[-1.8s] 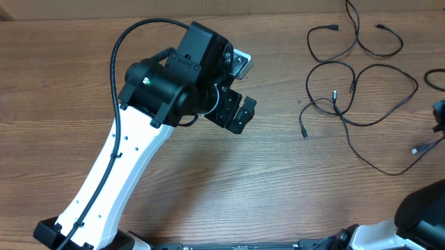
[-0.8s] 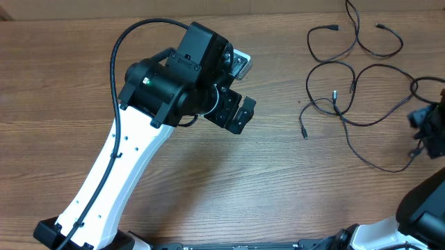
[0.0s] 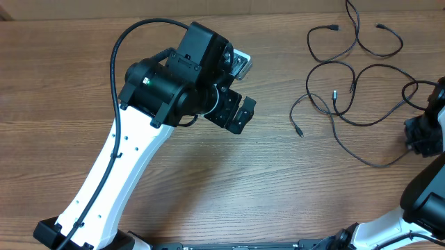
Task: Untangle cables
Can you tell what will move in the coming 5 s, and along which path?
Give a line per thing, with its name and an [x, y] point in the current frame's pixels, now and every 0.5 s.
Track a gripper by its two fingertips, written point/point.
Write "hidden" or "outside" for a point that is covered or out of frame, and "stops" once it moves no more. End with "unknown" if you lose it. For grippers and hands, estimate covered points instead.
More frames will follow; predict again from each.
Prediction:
thin black USB cable: [355, 136] [355, 138] [360, 135] [361, 134] [362, 133] [366, 133] [371, 133] [373, 133] stops
robot's left gripper: [215, 97]/[251, 116] [215, 97]/[251, 116] [216, 94]/[252, 113] [216, 93]/[252, 113] [216, 93]/[252, 113] [217, 93]/[252, 112] [186, 97]/[228, 97] [165, 104]/[205, 95] stops
robot's right gripper: [416, 147]/[420, 154] [406, 158]/[409, 161] [429, 160]/[429, 160] [417, 141]/[431, 171] [391, 126]/[407, 153] [377, 89]/[390, 117] [305, 90]/[331, 102] [296, 99]/[316, 107] [292, 107]/[308, 113] [291, 112]/[303, 115] [298, 118]/[298, 118]

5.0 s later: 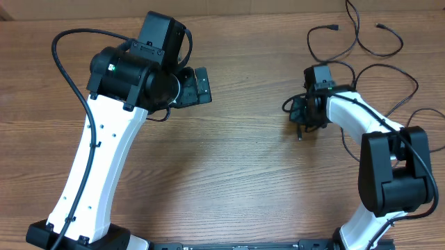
thin black USB cable: [374, 134] [373, 134] [372, 132] [372, 130] [375, 135] [381, 141] [385, 146] [388, 151] [387, 152] [384, 152] [380, 151]
robot's right gripper: [298, 118]/[298, 118] [305, 120]/[305, 120] [301, 112]/[301, 112] [295, 123]/[295, 123] [321, 128]/[321, 128] [331, 122]/[331, 122] [324, 126]/[324, 126] [346, 142]/[347, 143] [346, 145]/[349, 148] [323, 143]/[337, 154] [320, 128]/[336, 142]

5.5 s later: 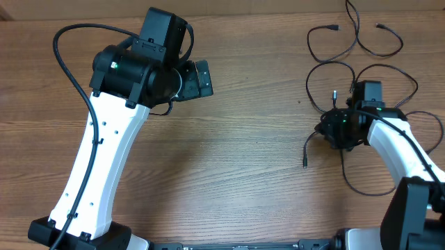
robot's right gripper: [316, 130]/[324, 136] [304, 139]/[308, 142] [310, 143]/[310, 143] [320, 141]/[320, 141] [303, 147]/[331, 156] [311, 117]/[343, 129] [375, 109]/[400, 134] [397, 124]/[420, 152] [382, 143]/[406, 166] [380, 145]/[399, 163] [370, 137]/[392, 161]

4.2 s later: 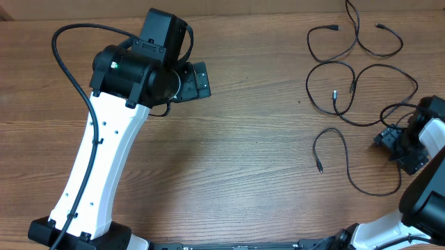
robot's right gripper: [381, 146]/[403, 167] [376, 142]/[395, 161] [371, 135]/[394, 160] [419, 106]/[443, 134] [431, 116]/outside [436, 133]/outside [432, 141]/[439, 151] [427, 157]/[427, 157] [425, 157]/[428, 167] [436, 135]/outside [424, 102]/[442, 139]

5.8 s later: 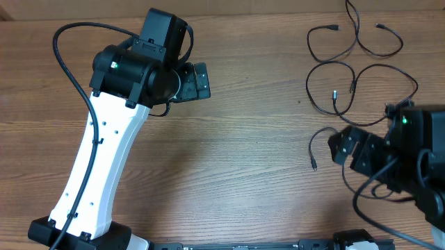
robot's right gripper: [332, 143]/[372, 158] [333, 151]/[374, 166] [334, 148]/[376, 160] [329, 148]/[370, 152] [325, 149]/[364, 145] [318, 149]/[357, 140] [312, 151]/[350, 139] [308, 146]/[345, 134] [308, 146]/[344, 136] [313, 144]/[351, 136] [315, 143]/[353, 137]

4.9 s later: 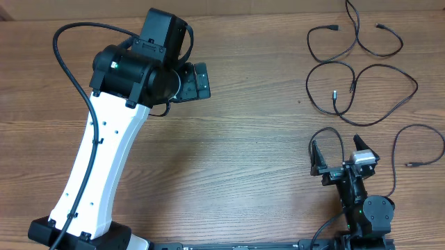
robot's left gripper: [162, 94]/[203, 86] [162, 94]/[203, 86] [162, 94]/[203, 86] [162, 94]/[203, 86] [162, 94]/[203, 86] [162, 94]/[203, 86] [159, 98]/[201, 91] [150, 107]/[191, 103] [126, 135]/[166, 128] [123, 140]/[161, 136] [125, 149]/[162, 147]

